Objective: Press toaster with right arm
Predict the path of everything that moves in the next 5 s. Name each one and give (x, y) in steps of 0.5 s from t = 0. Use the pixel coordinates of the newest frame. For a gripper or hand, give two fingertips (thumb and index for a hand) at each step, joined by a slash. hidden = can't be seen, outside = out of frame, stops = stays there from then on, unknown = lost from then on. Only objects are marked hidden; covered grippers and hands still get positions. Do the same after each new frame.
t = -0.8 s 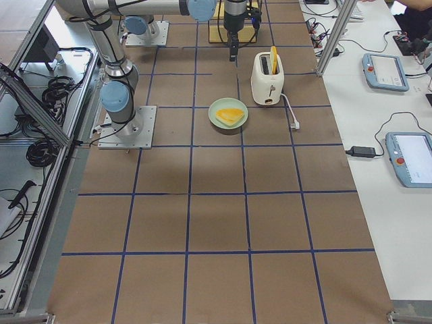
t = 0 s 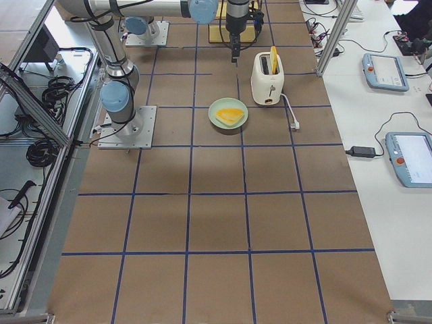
black gripper: (234, 63)/(236, 63) (247, 69)/(250, 69) (263, 75)/(265, 75) (273, 82)/(276, 82) (273, 84)/(275, 84) (272, 86)/(275, 86) (272, 87)/(275, 87) (271, 90)/(274, 90) stops
human hand: outside outside outside outside outside outside outside (391, 8)/(387, 9) (387, 4)/(381, 7) (377, 2)/(370, 5) (361, 1)/(356, 2)

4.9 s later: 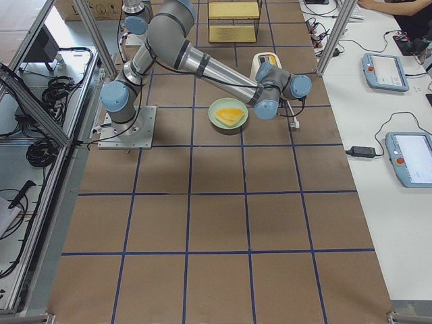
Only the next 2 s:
black gripper: (271, 96)/(274, 96) (277, 83)/(279, 83) (282, 71)/(285, 70) (262, 62)/(265, 62) (236, 56)/(239, 56)

